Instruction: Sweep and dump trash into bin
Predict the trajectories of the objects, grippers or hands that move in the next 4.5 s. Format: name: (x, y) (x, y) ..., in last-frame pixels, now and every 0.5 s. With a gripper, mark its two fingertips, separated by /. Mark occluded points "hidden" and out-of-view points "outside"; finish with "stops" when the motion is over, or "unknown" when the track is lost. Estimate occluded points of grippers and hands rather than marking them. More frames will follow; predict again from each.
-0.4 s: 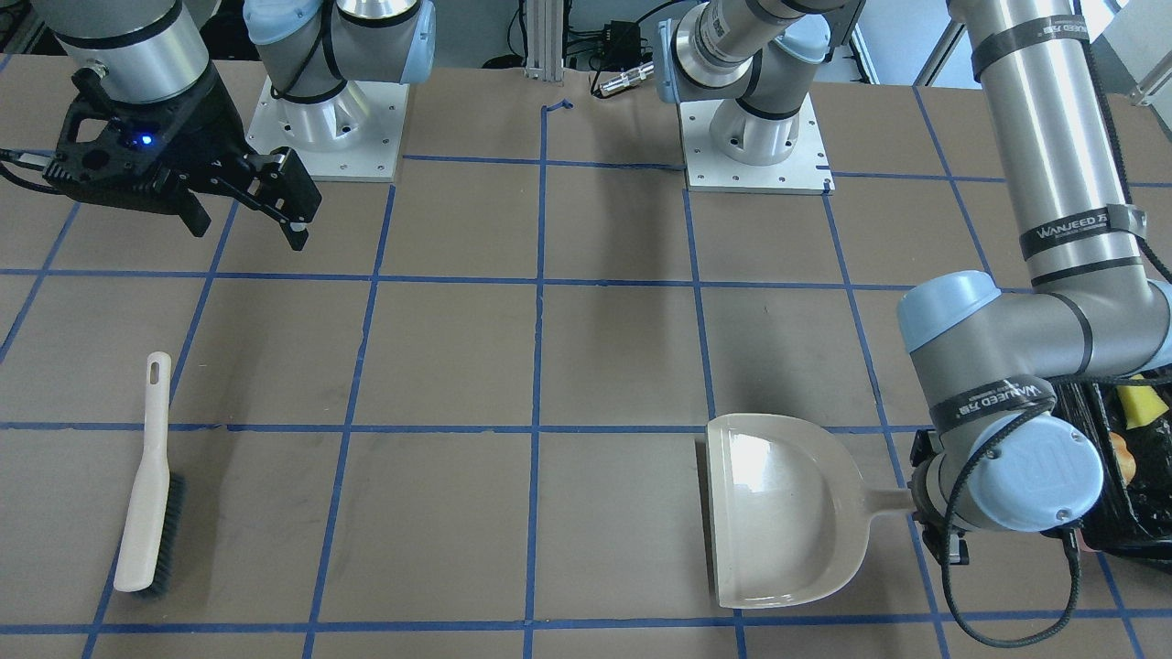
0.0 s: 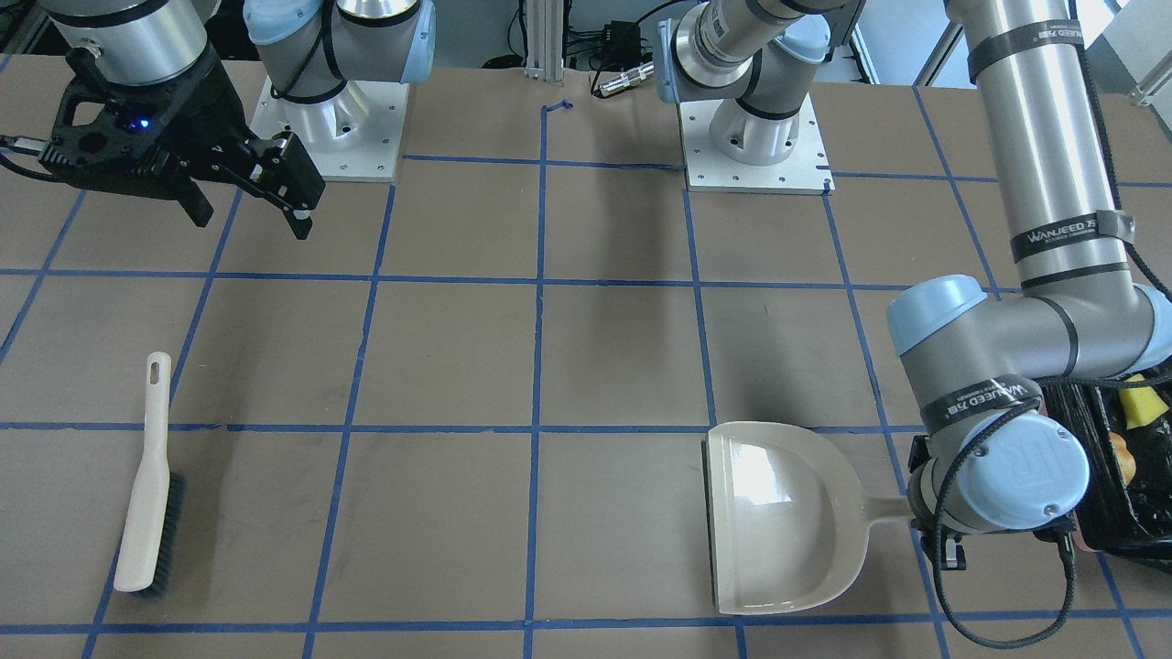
robot's left gripper: (916, 495)/(920, 522) (910, 488)/(914, 515) (908, 485)/(913, 515) (914, 476)/(925, 530) (989, 501)/(1008, 585) (1085, 551)/(1074, 635) (1086, 519)/(1022, 577) (1000, 439)/(907, 458) (902, 381)/(809, 371) (834, 338)/(743, 321)

